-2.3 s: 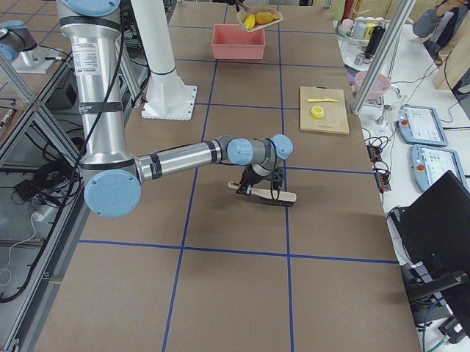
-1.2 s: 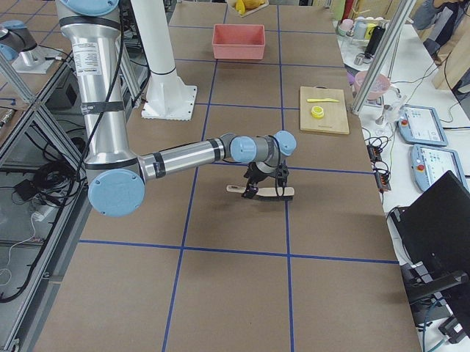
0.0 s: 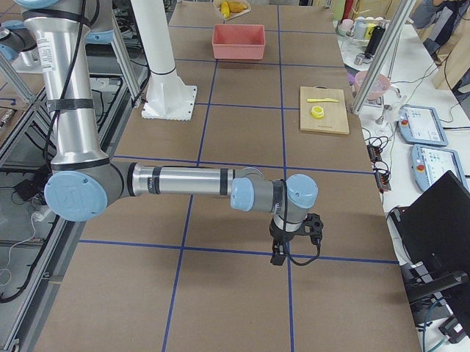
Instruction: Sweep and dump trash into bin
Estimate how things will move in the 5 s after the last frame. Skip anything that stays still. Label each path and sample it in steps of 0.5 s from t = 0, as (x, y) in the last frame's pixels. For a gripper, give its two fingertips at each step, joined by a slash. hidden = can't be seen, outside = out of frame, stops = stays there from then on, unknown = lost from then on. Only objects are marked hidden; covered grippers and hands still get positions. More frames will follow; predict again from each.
beige dustpan: (231, 7) (229, 12) (228, 16) (226, 17) (224, 18) (221, 18) (222, 18) (224, 17) (227, 16) (239, 15) (250, 17)
yellow toy corn: (225, 9) (223, 15) (222, 20) (224, 24) (230, 31) (237, 39) (240, 43) stops
orange-brown toy food: (236, 7) (235, 13) (233, 19) (233, 22) (235, 26) (238, 31) (237, 35) (235, 38) (233, 42) stops
robot's left gripper: outside (217, 0)/(213, 1) (215, 3)/(211, 4) (213, 4)/(209, 5) (209, 2)/(205, 3) (208, 1)/(205, 2) (207, 1)/(204, 2) (207, 2)/(204, 3) (213, 2)/(209, 3) (222, 2)/(219, 4) (236, 7)/(233, 9)

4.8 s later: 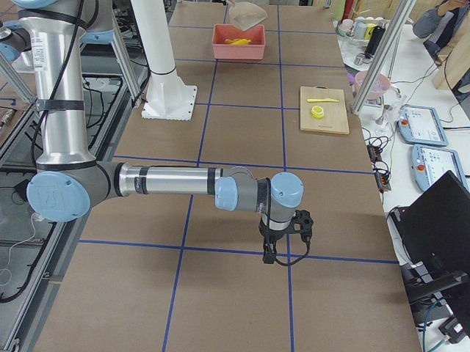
beige dustpan: (246, 14) (256, 23) (265, 31) (265, 41) (266, 52) (269, 65) (260, 72) (249, 76) (245, 76) stops
robot's left gripper: (230, 4)/(226, 6) (245, 11)/(241, 13) (252, 18)/(248, 20) (255, 24)/(250, 25) (269, 34)/(264, 36) (269, 49)/(264, 50) (258, 56)/(253, 55) (251, 59)/(246, 59) (249, 58)/(243, 58) (250, 58)/(242, 58) (255, 55)/(241, 54)

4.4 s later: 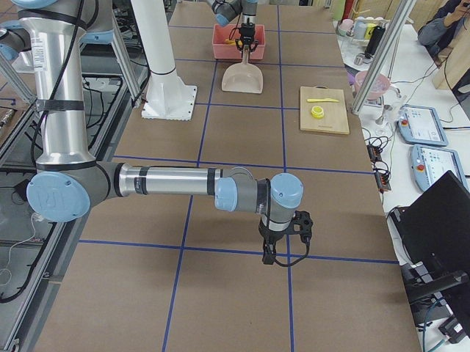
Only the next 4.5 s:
robot's left gripper: (249, 59)/(243, 58) (254, 56)/(240, 55) (262, 46)/(248, 46) (281, 23)/(268, 28) (289, 0)/(283, 9) outside outside outside stops

